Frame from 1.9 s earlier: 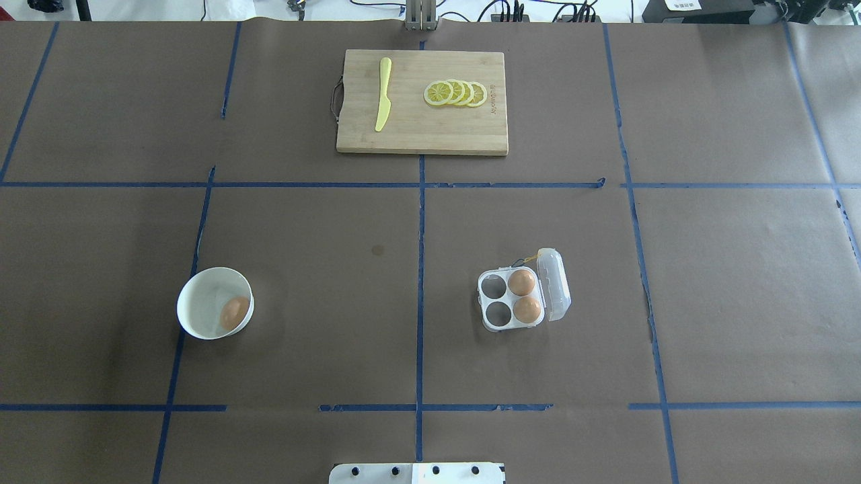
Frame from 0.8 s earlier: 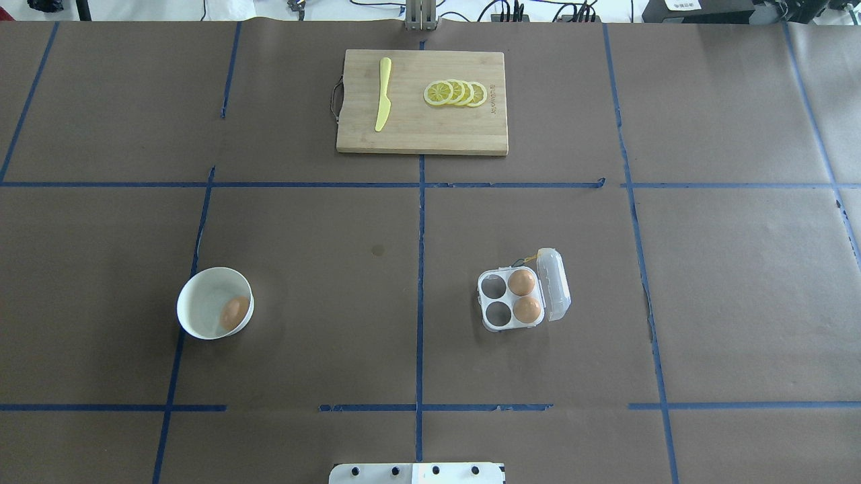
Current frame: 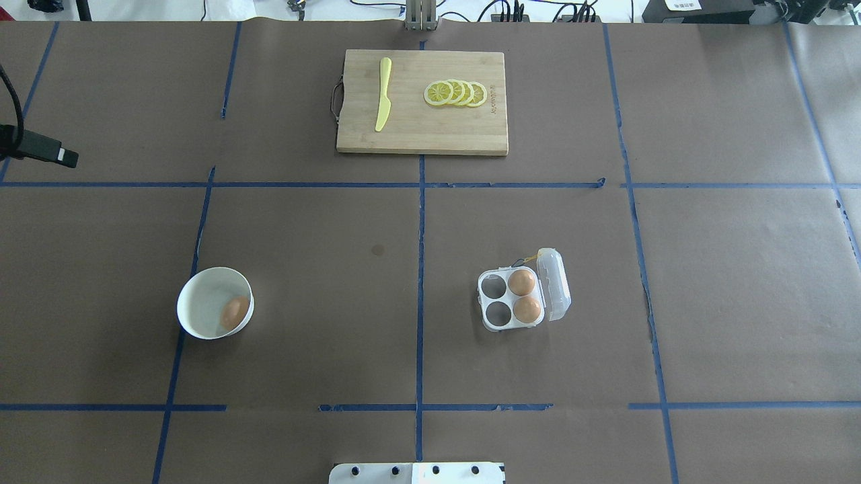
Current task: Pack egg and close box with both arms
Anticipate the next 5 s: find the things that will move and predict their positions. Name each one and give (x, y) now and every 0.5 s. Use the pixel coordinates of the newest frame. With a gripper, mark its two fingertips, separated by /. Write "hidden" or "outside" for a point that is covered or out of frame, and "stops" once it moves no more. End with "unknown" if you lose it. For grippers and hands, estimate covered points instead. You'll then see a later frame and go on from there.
robot's left gripper: (27, 155)/(76, 163) (96, 231)/(148, 228) (162, 274)/(206, 270) (191, 290)/(230, 287) (202, 301)/(241, 299) (205, 308)/(244, 307) (205, 308)/(242, 307) (209, 308)/(245, 307) stops

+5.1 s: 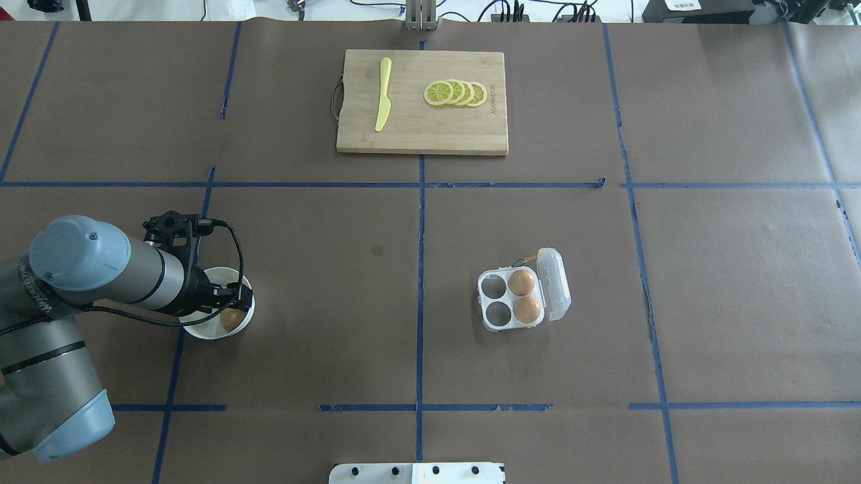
brown egg: (234, 316) (233, 318) (231, 319) (231, 319) (231, 319) (231, 318) (230, 317) (225, 317) (211, 320) (239, 307) (336, 270)
robot's left gripper: (213, 306)/(248, 305) (214, 310)/(248, 309) (215, 314)/(248, 313) (218, 316)/(245, 315) (217, 315)/(243, 314) (216, 315)/(243, 314) (217, 314)/(241, 313) (217, 312)/(241, 311) (196, 319)/(222, 318) (206, 307)/(233, 305) (327, 268)/(352, 265)

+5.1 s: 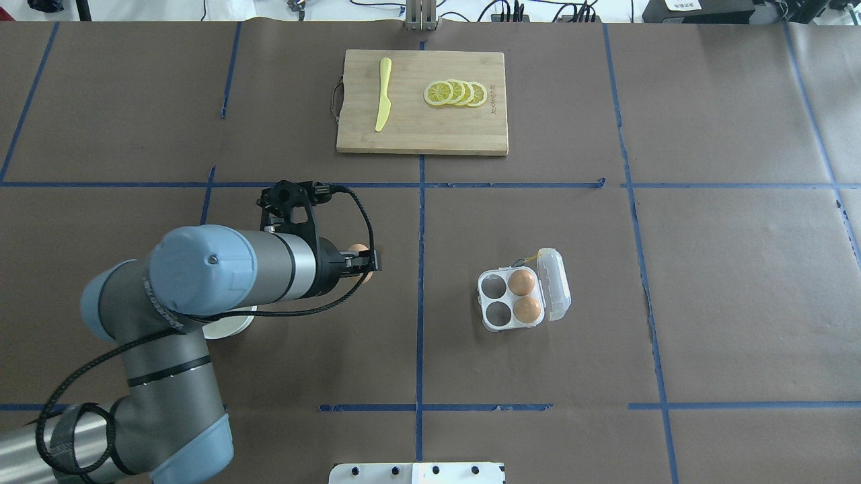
brown egg: (361, 261) (416, 273) (470, 285) (495, 284) (500, 290) hidden hidden (500, 315) stops
robot's left gripper: (349, 267)/(375, 265) (420, 291)/(445, 291) (462, 292)/(488, 292) (485, 290)/(511, 291) (490, 297)/(515, 298) (491, 301)/(521, 303) (483, 295)/(535, 297) (455, 261)/(508, 263) (398, 218)/(456, 225) (298, 136)/(358, 148) (206, 95)/(268, 118)
robot's right gripper: outside outside outside outside outside outside outside outside outside (749, 206)/(798, 213) (645, 254)/(672, 258)

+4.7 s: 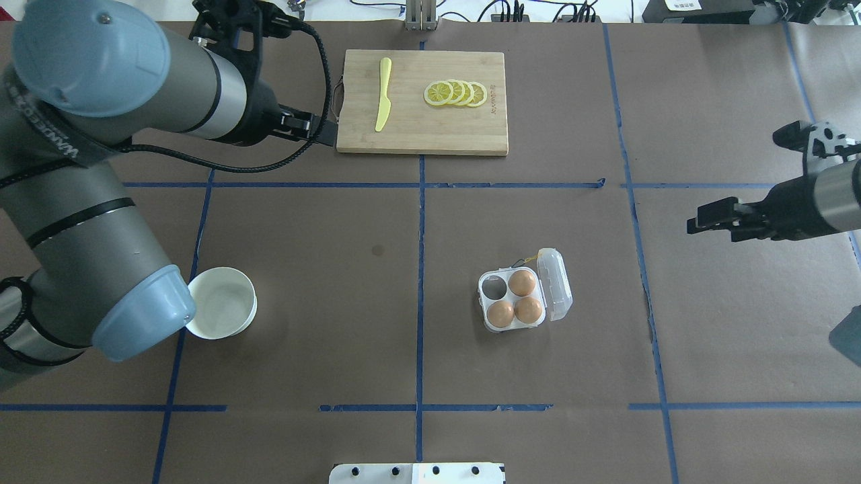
robot's left gripper: (261, 119)/(322, 135) (176, 76)/(239, 104) (156, 65)/(219, 95) (156, 66)/(219, 96) (155, 65)/(218, 95) (153, 72)/(216, 101) (136, 110)/(191, 141) (38, 79)/(90, 113) outside outside outside
robot's right gripper: (692, 228)/(735, 236) (634, 266)/(645, 268) (601, 282)/(601, 282) (553, 286)/(553, 286) (481, 279)/(481, 279) (457, 266)/(466, 267) (478, 211)/(527, 222) (563, 168)/(619, 168) (725, 148)/(781, 136) outside outside

